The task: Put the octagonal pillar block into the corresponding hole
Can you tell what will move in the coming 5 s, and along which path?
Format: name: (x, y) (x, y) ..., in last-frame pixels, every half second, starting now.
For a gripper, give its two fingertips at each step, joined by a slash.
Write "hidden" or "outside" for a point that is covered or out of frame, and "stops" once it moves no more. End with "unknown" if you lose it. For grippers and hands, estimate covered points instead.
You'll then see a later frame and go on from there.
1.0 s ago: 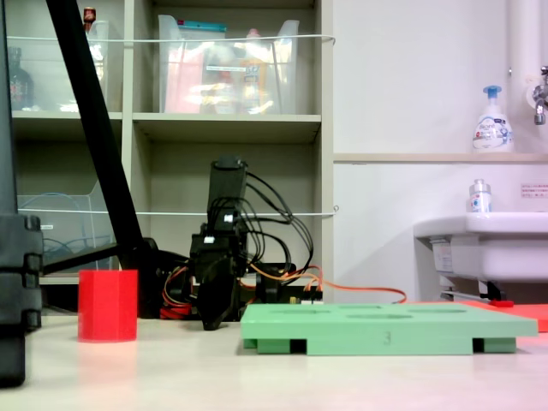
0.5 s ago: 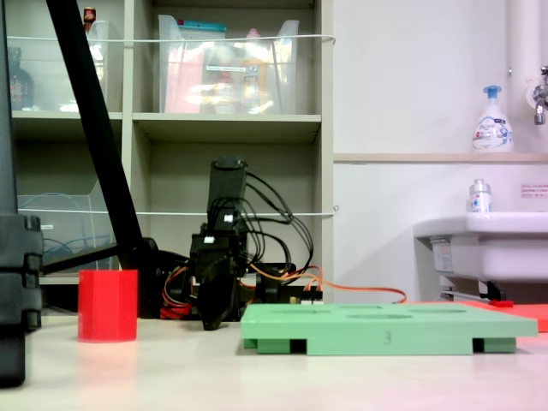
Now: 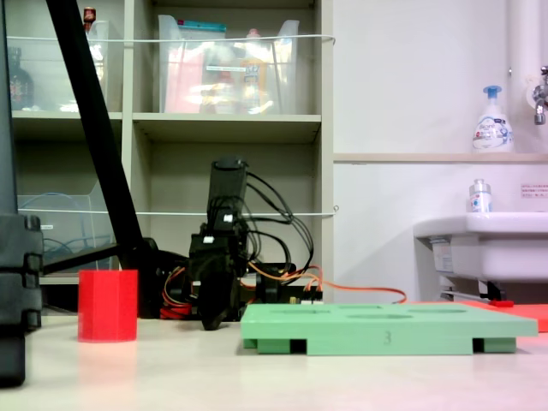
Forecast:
red octagonal block: (108, 306) (108, 306) (108, 306) (108, 306) (108, 306) (108, 306) (111, 304) (120, 303) (154, 280) (225, 253) (296, 263)
black robot gripper: (206, 320)/(211, 328) (149, 293)/(200, 319) (131, 252)/(198, 277) (100, 220)/(180, 254) (65, 252)/(163, 292) (45, 273)/(151, 316) (68, 280)/(146, 302) (85, 281)/(154, 297) (129, 249)/(193, 268) (199, 232)/(264, 236) (266, 246)/(331, 239)

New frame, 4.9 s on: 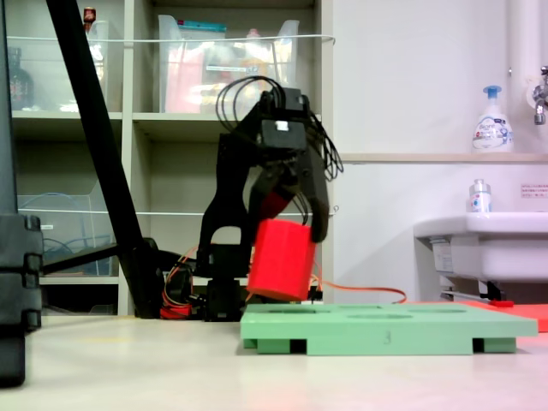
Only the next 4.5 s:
red octagonal block: (282, 260) (355, 271) (361, 273) (367, 274) (372, 278) (382, 304) (382, 308) stops
black robot gripper: (253, 242)/(318, 240) (317, 259)/(385, 238) (323, 257)/(393, 240) (329, 255)/(401, 242) (334, 253)/(408, 246) (343, 278)/(418, 272) (317, 286)/(417, 294) (252, 148)/(341, 165) (191, 162)/(241, 202) (210, 294)/(221, 306)

